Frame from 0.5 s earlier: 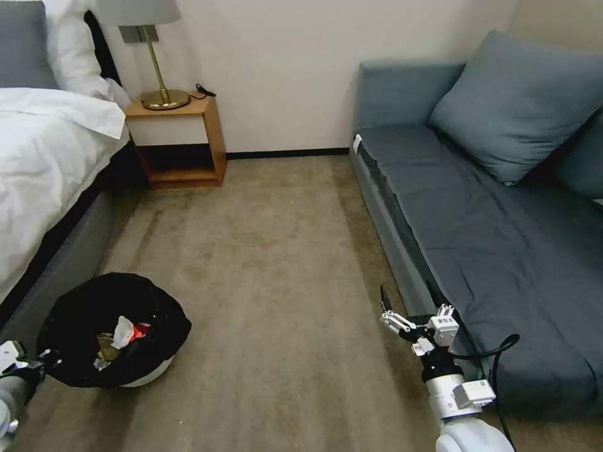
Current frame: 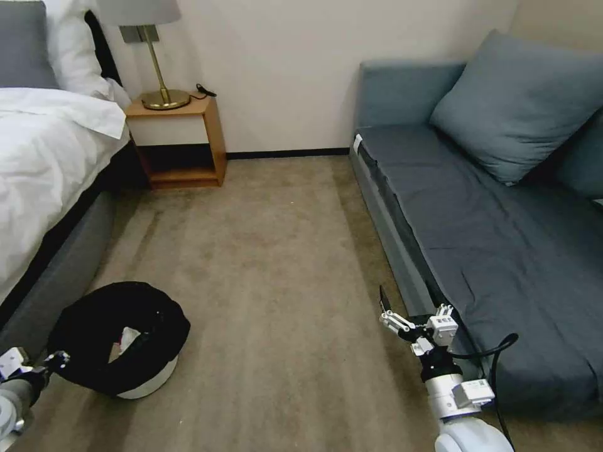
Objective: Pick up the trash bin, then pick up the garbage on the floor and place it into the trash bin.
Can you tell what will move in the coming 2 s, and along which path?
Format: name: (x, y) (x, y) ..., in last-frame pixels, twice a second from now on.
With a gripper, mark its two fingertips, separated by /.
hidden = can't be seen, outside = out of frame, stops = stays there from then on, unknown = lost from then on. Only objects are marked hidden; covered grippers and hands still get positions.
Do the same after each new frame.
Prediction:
robot's left gripper: (59, 361)/(70, 351) (48, 359)/(83, 333) (50, 297)/(115, 289) (109, 307)/(167, 301) (108, 306)/(166, 300)

